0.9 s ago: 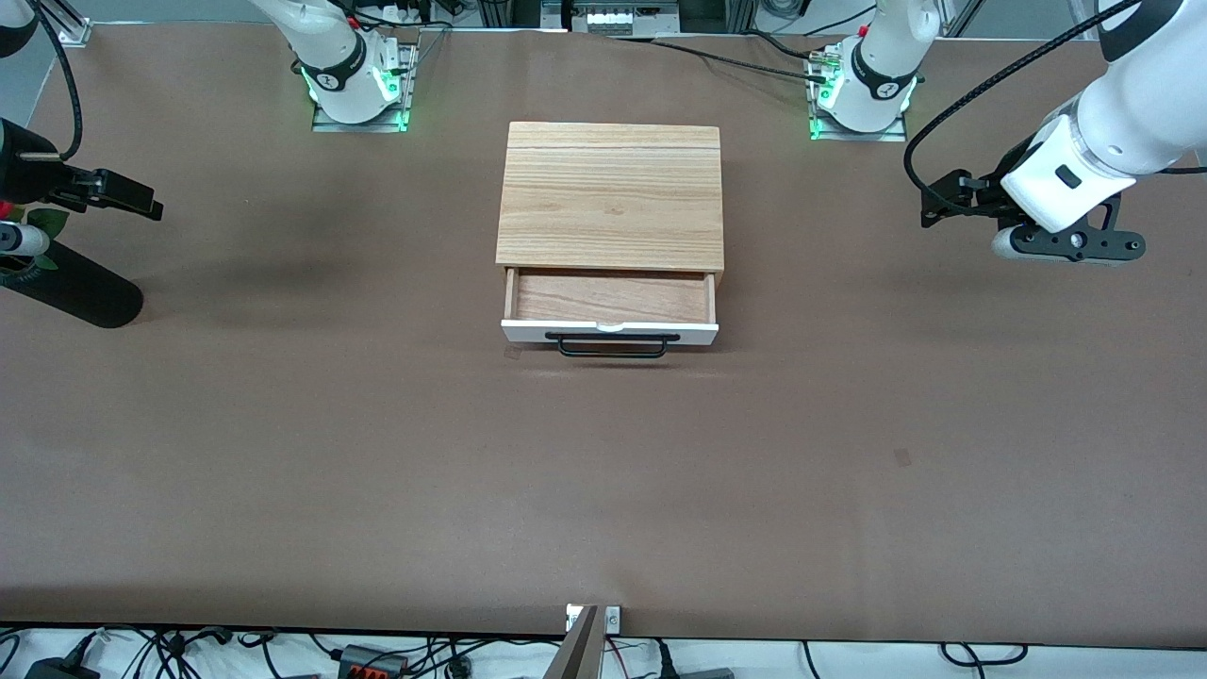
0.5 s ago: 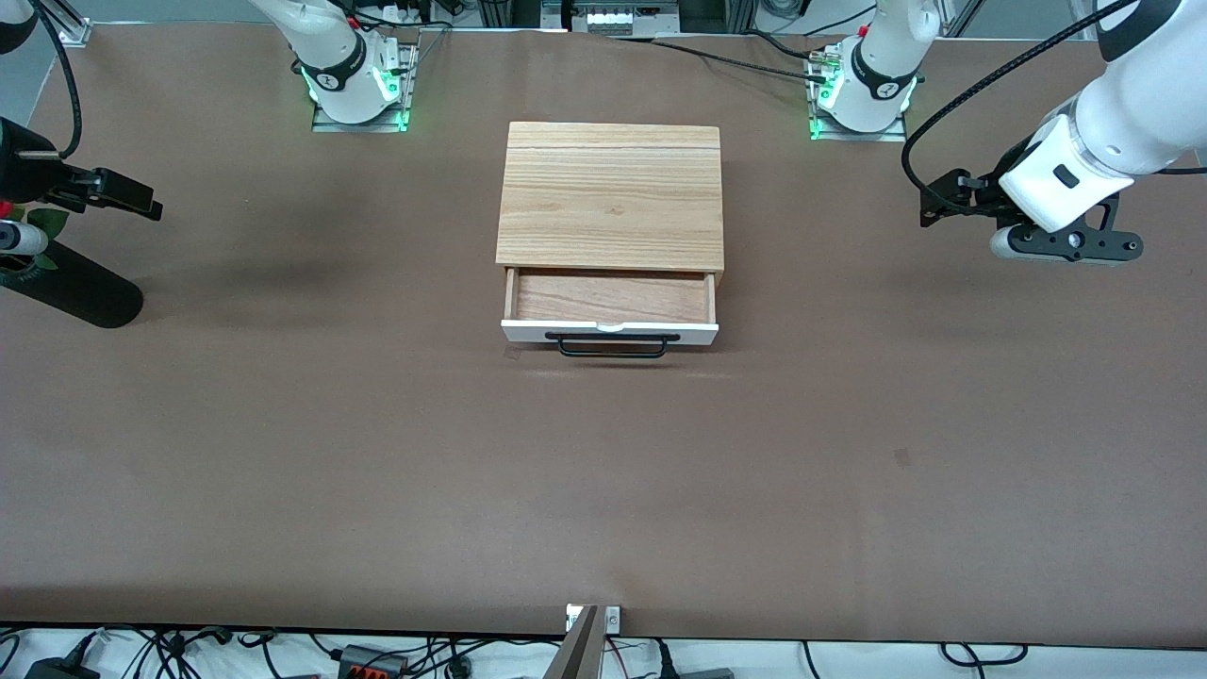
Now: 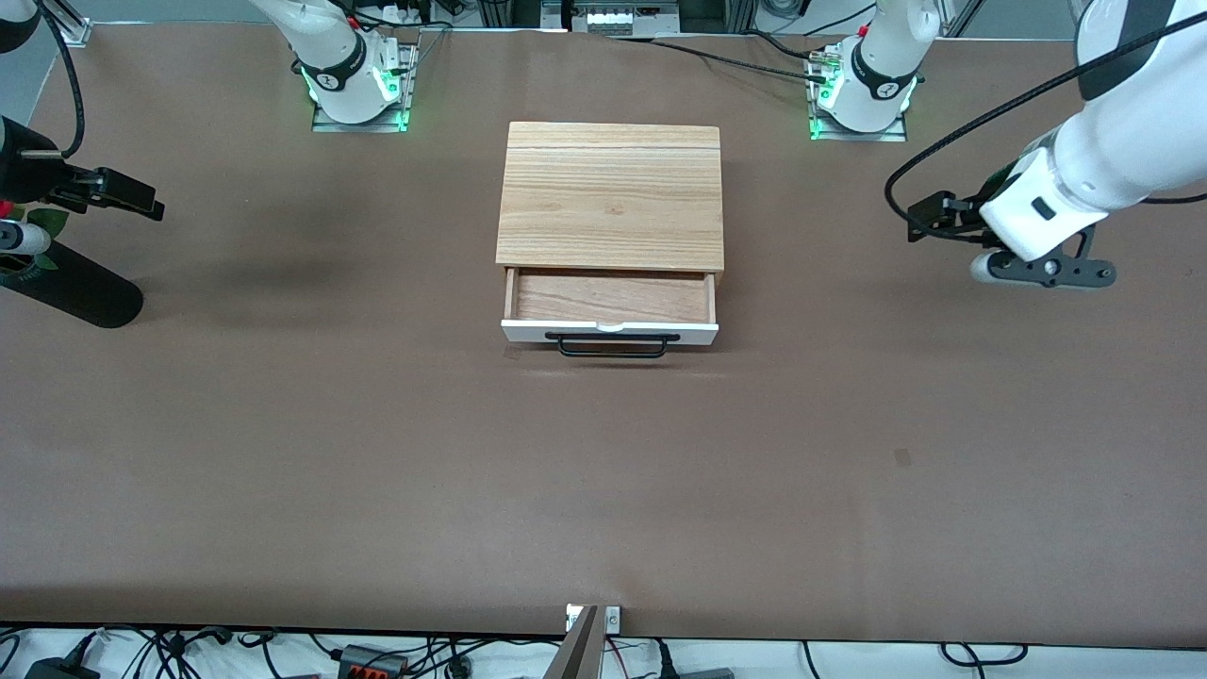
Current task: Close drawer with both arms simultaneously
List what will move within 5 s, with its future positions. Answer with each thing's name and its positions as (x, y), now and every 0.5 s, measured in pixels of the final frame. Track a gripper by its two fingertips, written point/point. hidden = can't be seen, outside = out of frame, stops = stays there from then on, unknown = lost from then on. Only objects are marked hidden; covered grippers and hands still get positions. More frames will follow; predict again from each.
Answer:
robot's left gripper: (909, 236)/(977, 243) (819, 271)/(882, 285) (764, 295)/(822, 311) (727, 345)/(783, 361) (714, 358)/(767, 372) (709, 355)/(761, 368) (706, 338)/(758, 352) (700, 327)/(750, 341) (692, 311)/(741, 325) (688, 294)/(736, 307) (689, 286)/(737, 299)
robot's right gripper: (89, 207)/(159, 213) (131, 210)/(201, 211) (264, 289)/(325, 280) (372, 375)/(425, 370) (484, 385)/(535, 387) (507, 372)/(557, 373) (504, 356)/(554, 357) (501, 345)/(551, 346) (497, 331)/(547, 332) (495, 301)/(545, 300) (496, 291)/(547, 289)

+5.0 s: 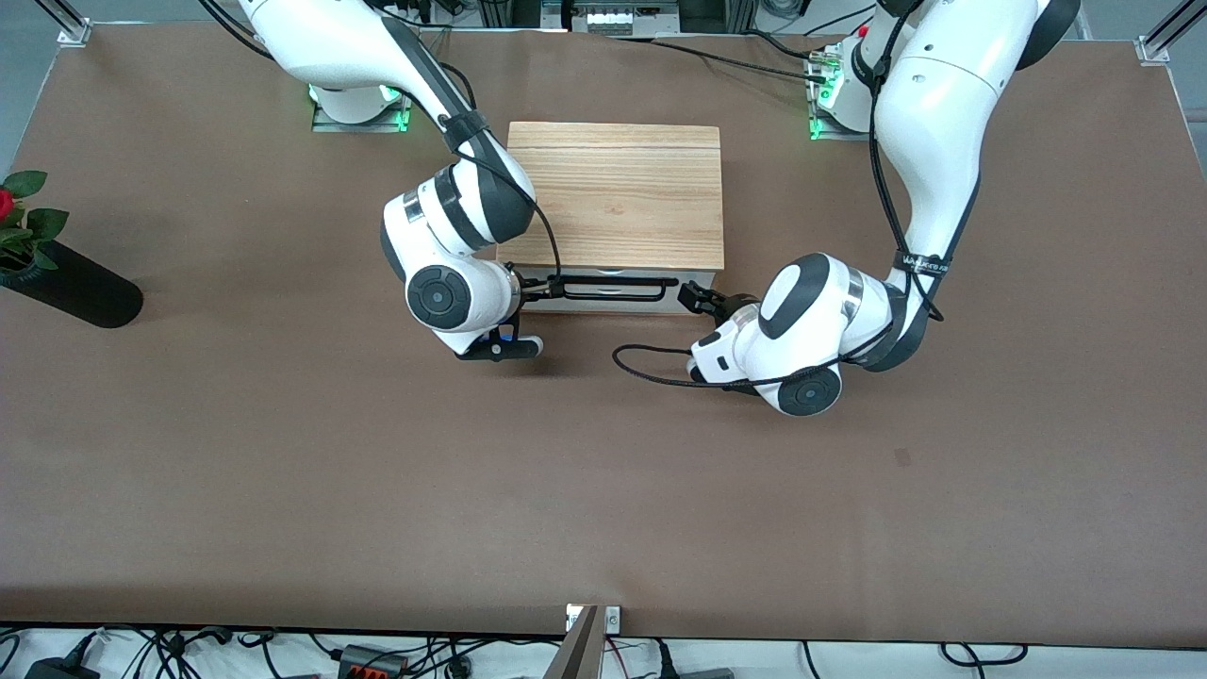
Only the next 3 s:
robot's left gripper: (689, 286)/(737, 299) (689, 287)/(736, 300) (730, 322)/(780, 333) (843, 300)/(900, 310) (926, 287)/(989, 295) (934, 245)/(1006, 254) (916, 196)/(987, 201)
robot's right gripper: (496, 291)/(547, 289) (494, 292)/(545, 290) (414, 332)/(475, 331) (244, 301)/(316, 299) (137, 265)/(213, 257) (99, 235)/(173, 233) (96, 223)/(166, 232)

